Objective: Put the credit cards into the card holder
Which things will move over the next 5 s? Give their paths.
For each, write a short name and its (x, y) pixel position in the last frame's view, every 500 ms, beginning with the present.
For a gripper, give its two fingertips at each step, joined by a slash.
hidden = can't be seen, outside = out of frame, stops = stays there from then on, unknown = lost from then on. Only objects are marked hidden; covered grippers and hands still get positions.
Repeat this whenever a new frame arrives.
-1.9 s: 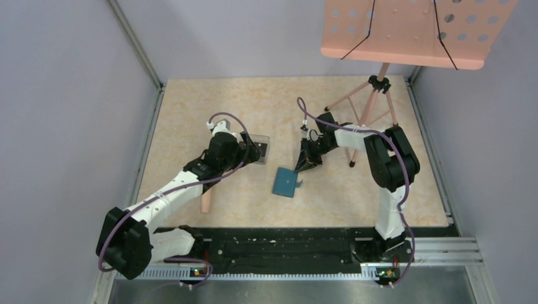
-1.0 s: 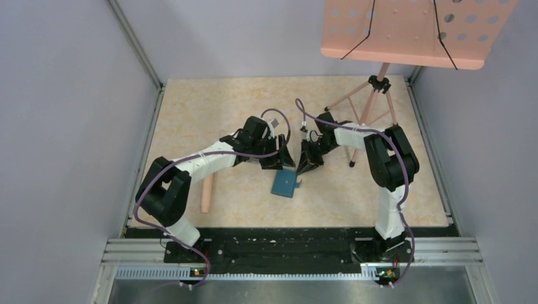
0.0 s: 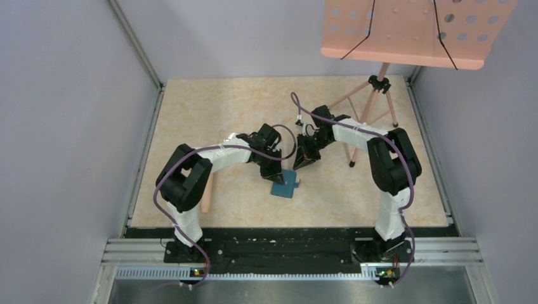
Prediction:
robot's left gripper: (283, 182)/(283, 182) (287, 182)/(287, 182) (291, 177)/(295, 176) (302, 175)/(307, 174) (295, 176)/(301, 177) (298, 180)/(299, 180) (294, 179)/(294, 179) (290, 179)/(290, 179) (287, 180)/(287, 180) stops

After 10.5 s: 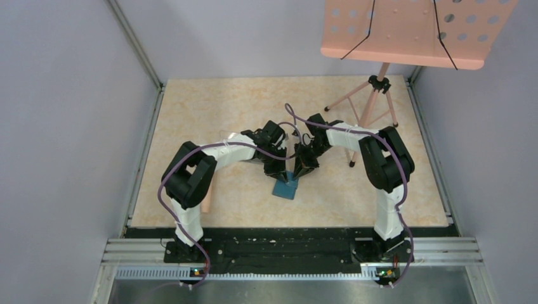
robot's right gripper: (293, 179)/(294, 179) (293, 179)/(293, 179) (290, 184)/(290, 184) (292, 186)/(292, 186) (294, 187)/(294, 187) (295, 189)/(295, 189) (294, 187)/(294, 187) (292, 187)/(292, 187) (292, 187)/(292, 187) (293, 188)/(293, 188) (296, 183)/(296, 183)

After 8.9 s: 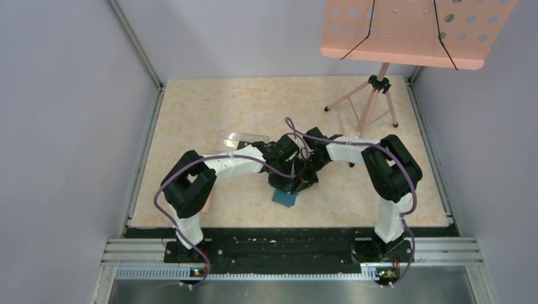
robot's left gripper: (287, 191)/(287, 191) (287, 191)/(287, 191) (290, 188)/(290, 188) (288, 187)/(288, 187) (288, 189)/(288, 189) (287, 189)/(287, 189) (287, 189)/(287, 189) (287, 189)/(287, 189) (281, 189)/(286, 189) (264, 153)/(284, 149) (201, 142)/(221, 132)
robot's right gripper: (292, 194)/(293, 194) (292, 194)/(292, 194) (295, 187)/(295, 187) (295, 186)/(295, 186) (292, 186)/(292, 186) (293, 186)/(293, 186) (292, 188)/(292, 188) (291, 192)/(291, 192) (291, 192)/(291, 192) (292, 161)/(308, 162) (332, 153)/(353, 155)

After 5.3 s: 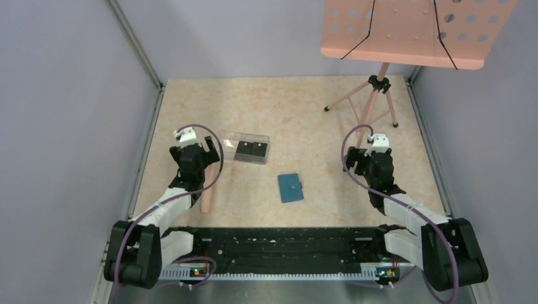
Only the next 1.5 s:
robot's right gripper: (347, 156)/(371, 157) (351, 141)/(374, 143) (355, 142)/(378, 144) (358, 144)/(382, 146)

